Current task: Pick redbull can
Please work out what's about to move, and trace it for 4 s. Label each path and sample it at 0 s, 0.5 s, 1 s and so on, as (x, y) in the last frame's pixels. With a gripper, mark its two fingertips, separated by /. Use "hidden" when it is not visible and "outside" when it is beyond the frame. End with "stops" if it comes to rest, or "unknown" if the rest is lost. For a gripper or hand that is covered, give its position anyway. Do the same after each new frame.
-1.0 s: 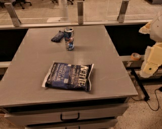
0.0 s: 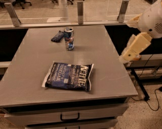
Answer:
Red Bull can: (69, 39) (69, 39) (69, 39) (69, 39) (69, 39) (69, 39) (69, 39) (67, 32) (66, 26)
robot gripper: (122, 60)/(128, 23) (101, 51)/(113, 20) (83, 45)/(99, 17) (77, 44)/(95, 17) (67, 44)/(86, 20) (66, 44)/(82, 23) (66, 44)/(78, 27) (63, 35)/(72, 22) (60, 25)/(66, 18)

